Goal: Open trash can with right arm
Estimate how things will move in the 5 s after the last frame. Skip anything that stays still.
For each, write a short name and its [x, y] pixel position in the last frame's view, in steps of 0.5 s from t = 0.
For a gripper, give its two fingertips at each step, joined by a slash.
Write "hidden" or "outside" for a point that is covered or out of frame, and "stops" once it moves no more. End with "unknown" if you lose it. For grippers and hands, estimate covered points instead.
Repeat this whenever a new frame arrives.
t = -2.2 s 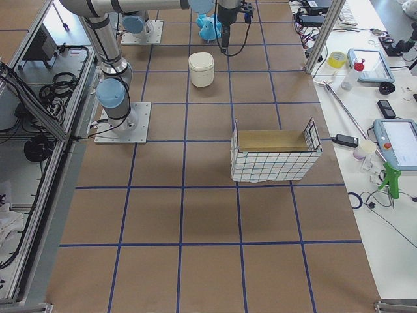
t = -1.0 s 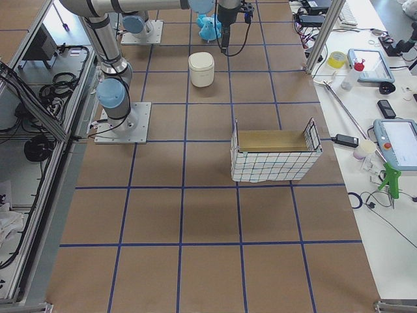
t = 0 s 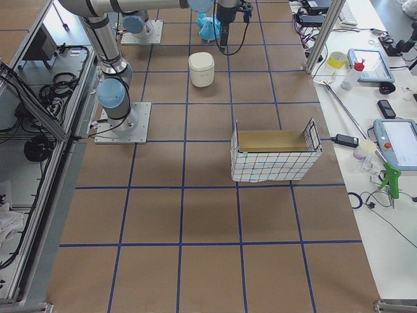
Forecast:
black robot gripper: [222, 52]/[222, 50] [216, 46]/[216, 44] [209, 40]/[209, 39] [205, 41]/[205, 39] [204, 46]/[204, 44] [202, 51]/[202, 49] [200, 55]/[200, 53] [198, 59]/[198, 57] [198, 60]/[198, 59] stops

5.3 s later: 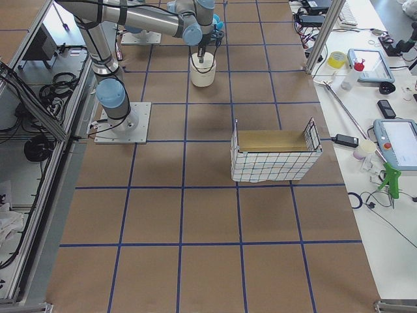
black robot gripper: [201, 63]/[201, 61] [204, 54]/[204, 52] [206, 46]/[206, 44] [213, 48]/[213, 46] [219, 51]/[219, 49] [223, 54]/[223, 52] [226, 57]/[226, 55] [227, 56]/[227, 54] stops

